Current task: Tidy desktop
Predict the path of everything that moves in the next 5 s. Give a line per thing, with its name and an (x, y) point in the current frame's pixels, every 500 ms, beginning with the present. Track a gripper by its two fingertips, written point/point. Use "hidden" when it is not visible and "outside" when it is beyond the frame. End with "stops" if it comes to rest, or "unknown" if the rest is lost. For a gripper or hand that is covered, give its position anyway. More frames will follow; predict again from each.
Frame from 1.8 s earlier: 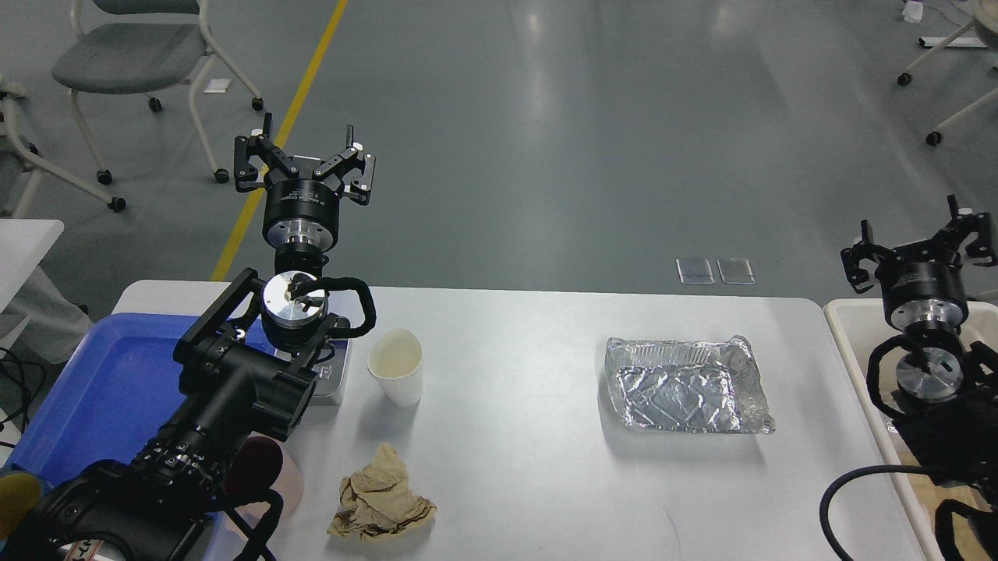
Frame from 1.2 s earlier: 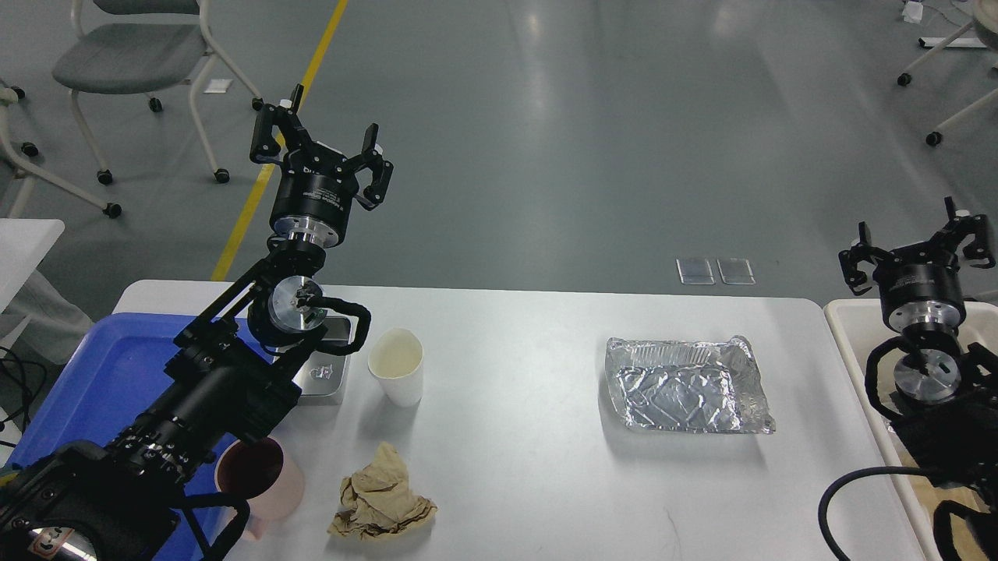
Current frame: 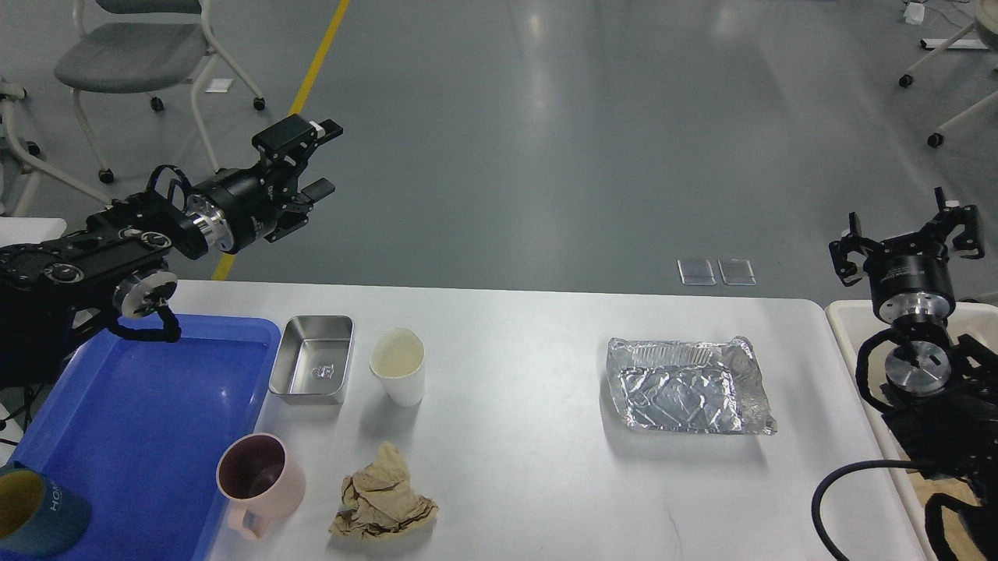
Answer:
robot's left gripper: (339, 126)/(331, 179) (295, 119)/(276, 166) (288, 111)/(268, 161) (305, 148)/(276, 194) (331, 300)/(282, 308) (276, 340)/(221, 323) (221, 389)/(168, 361) (211, 421)/(163, 394) (230, 467)/(191, 440) (213, 468)/(170, 441) (256, 474)/(215, 449)
robot's right gripper: (933, 186)/(856, 210) (914, 188)/(839, 211) (892, 192)/(819, 215) (883, 192)/(811, 215) (883, 189)/(811, 212) (868, 191)/(797, 214) (852, 188)/(783, 214) (849, 187)/(781, 213) (853, 187)/(785, 213) (846, 188)/(779, 216) (845, 191)/(779, 218)

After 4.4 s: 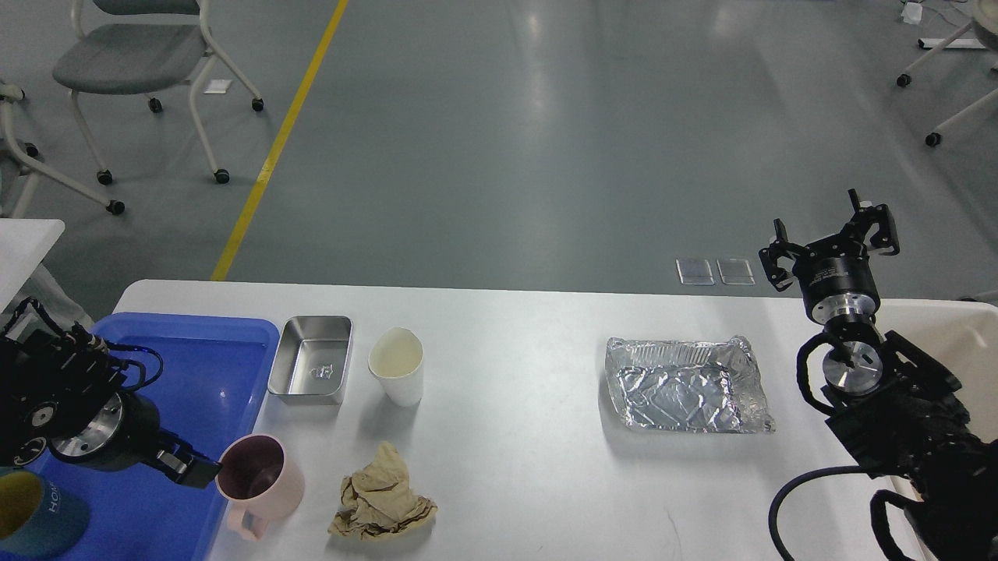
pink mug: (260, 483) (264, 483) (266, 483) (272, 486) (279, 493) (274, 472) (235, 397) (148, 389) (88, 449) (121, 495) (142, 512)
robot's left gripper: (215, 468)/(172, 441) (255, 475)/(214, 450) (257, 471)/(217, 447) (265, 474)/(247, 462) (248, 475)/(248, 475) (260, 451)/(260, 451) (208, 368)/(208, 368) (114, 354)/(114, 354) (27, 449)/(27, 449) (92, 485)/(92, 485) (109, 505)/(108, 505)

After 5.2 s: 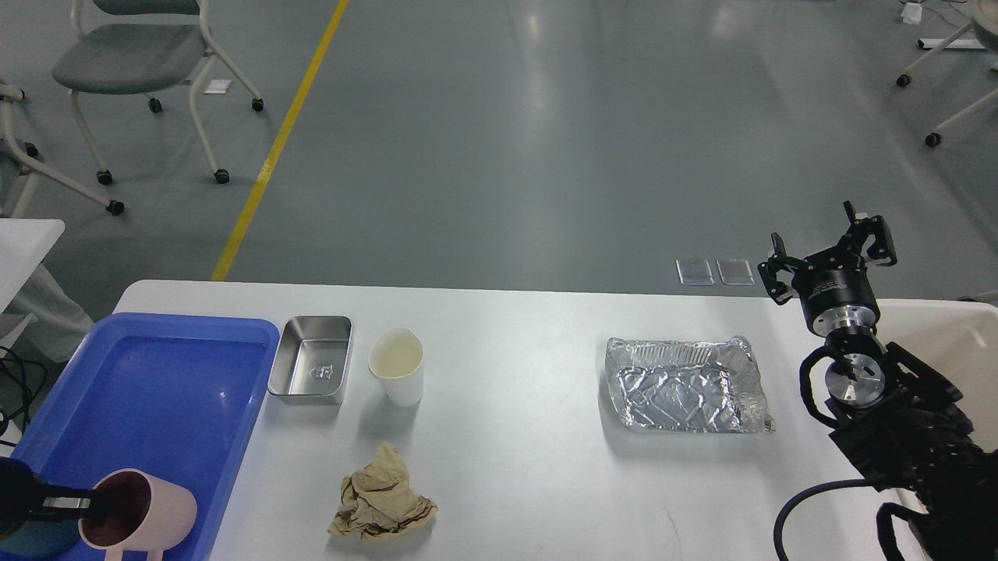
robot's left gripper: (103, 506)/(98, 506) (107, 496)/(79, 496) (135, 450)/(82, 453) (186, 342)/(138, 345) (107, 263)/(61, 278) (90, 248)/(46, 267) (216, 304)/(171, 307) (277, 351)/(237, 352) (262, 358)/(230, 360) (279, 352)/(251, 354) (260, 355)/(233, 358)

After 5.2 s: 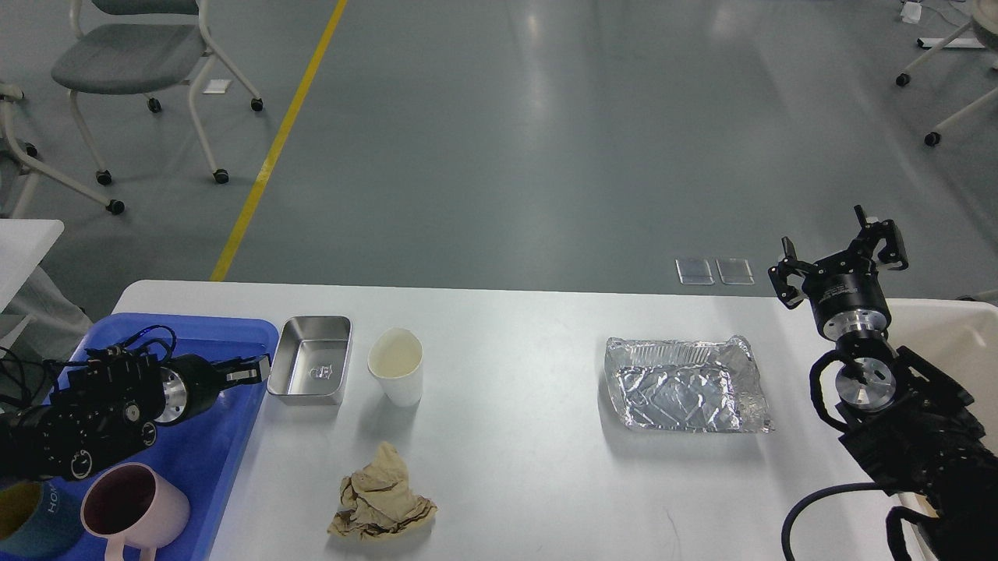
small steel tray: (312, 358) (312, 358) (312, 358) (314, 357) (312, 353) (234, 336) (177, 350) (181, 367) (194, 374) stops
robot's left gripper: (266, 356)/(240, 359) (274, 354)/(253, 357) (286, 359)/(270, 361) (277, 370)/(276, 370) (275, 362)/(275, 362) (214, 335)/(214, 335) (124, 365)/(124, 365) (143, 383)/(143, 383) (151, 396)/(151, 396) (162, 390)/(139, 396) (185, 339)/(137, 360)

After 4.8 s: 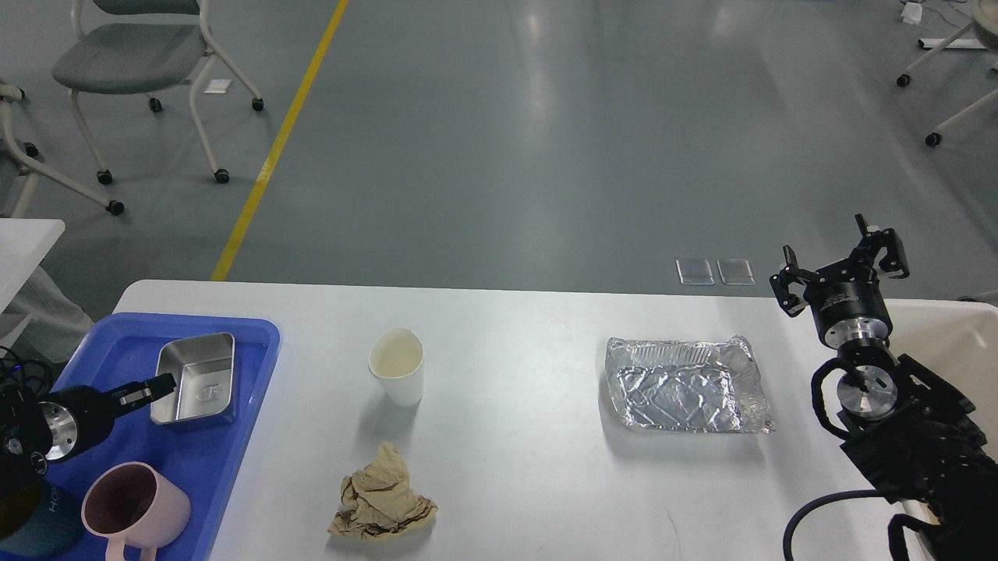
robot's left gripper: (169, 377)/(128, 392) (205, 242)/(168, 270) (278, 66)/(261, 111) (239, 18)/(290, 77) (247, 116)/(312, 152) (252, 126)/(318, 157) (267, 133)/(333, 164) (277, 135)/(342, 166) (279, 140)/(343, 172) stops
robot's right gripper: (854, 213)/(789, 242) (855, 209)/(790, 238) (865, 202)/(799, 231) (889, 194)/(820, 224) (909, 194)/(838, 224) (952, 182)/(878, 214) (865, 142)/(819, 200) (804, 195)/(813, 240) (861, 306)/(909, 311) (781, 345)/(824, 346) (719, 373)/(763, 370)

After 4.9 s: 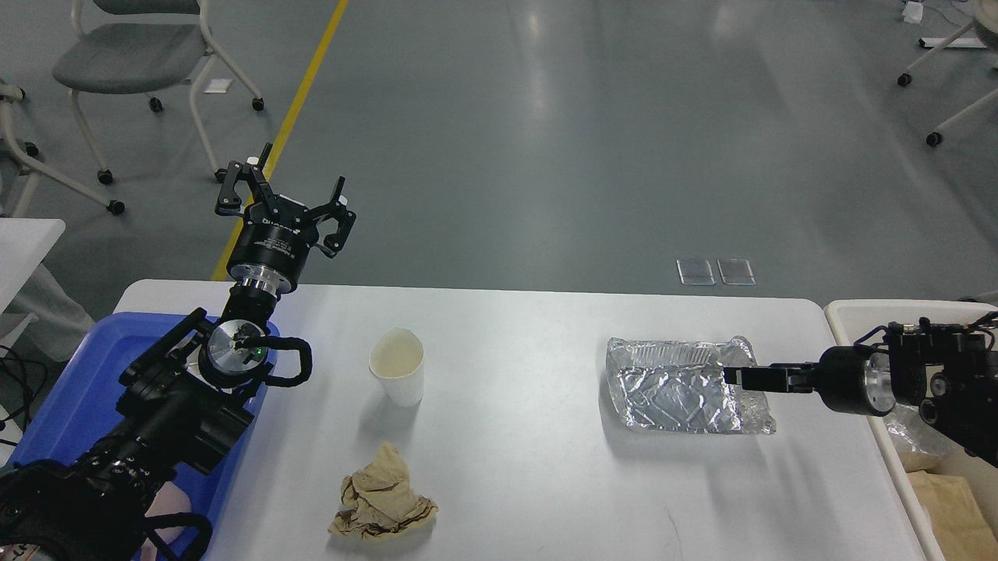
aluminium foil tray: (688, 385) (688, 385) (688, 385) (686, 385) (674, 370) (661, 356) (658, 328) (665, 300) (608, 324) (575, 339) (579, 347)
robot's left gripper: (278, 146)/(342, 177) (272, 145)/(337, 175) (271, 144)/(336, 175) (271, 143)/(336, 174) (272, 143)/(336, 174) (262, 153)/(326, 182) (257, 153)/(322, 183) (255, 166)/(317, 197) (245, 161)/(307, 194) (242, 139)/(297, 176) (352, 166)/(364, 217)
robot's right gripper: (722, 369)/(765, 367) (712, 378)/(757, 371) (716, 377)/(749, 369) (744, 385)/(744, 385) (740, 385)/(740, 385) (720, 354)/(720, 354) (713, 334)/(713, 334) (714, 318)/(714, 318) (631, 346)/(631, 346) (627, 353)/(627, 353) (632, 356)/(632, 356)

